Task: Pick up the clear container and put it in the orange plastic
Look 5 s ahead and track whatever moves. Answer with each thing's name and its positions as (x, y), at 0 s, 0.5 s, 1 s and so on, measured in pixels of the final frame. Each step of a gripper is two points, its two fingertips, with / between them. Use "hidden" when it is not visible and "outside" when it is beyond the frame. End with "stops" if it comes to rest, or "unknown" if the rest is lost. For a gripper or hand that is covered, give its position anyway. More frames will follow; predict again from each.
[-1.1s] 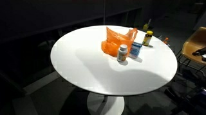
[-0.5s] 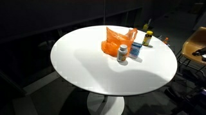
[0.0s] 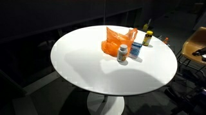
clear container with blue label: (135, 50) (135, 50) (135, 50) (135, 50) (135, 50) (135, 50) (136, 48) (140, 29) (136, 23) (132, 26) (128, 30)
gripper: outside (178, 0)/(170, 4) (161, 22)/(154, 27) (151, 35)/(145, 40) (142, 41)/(136, 47) (138, 46)/(132, 51) (137, 44)/(134, 47) (142, 26)/(138, 28) (139, 19)/(134, 21) (133, 22)/(129, 24) (130, 26)/(126, 28)

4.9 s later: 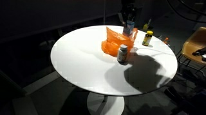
clear container with blue label: (128, 29) (126, 34) (125, 37) (124, 39) (124, 40) (123, 42) (121, 43) (120, 44) stops
gripper: (130, 25)/(126, 27) (128, 30)/(124, 32) (127, 33)/(123, 34) (128, 34)/(124, 36) (128, 36)/(123, 37) (131, 31)/(121, 34) (137, 20)/(126, 23) (153, 5)/(142, 9) outside/(156, 2) outside/(154, 0) outside

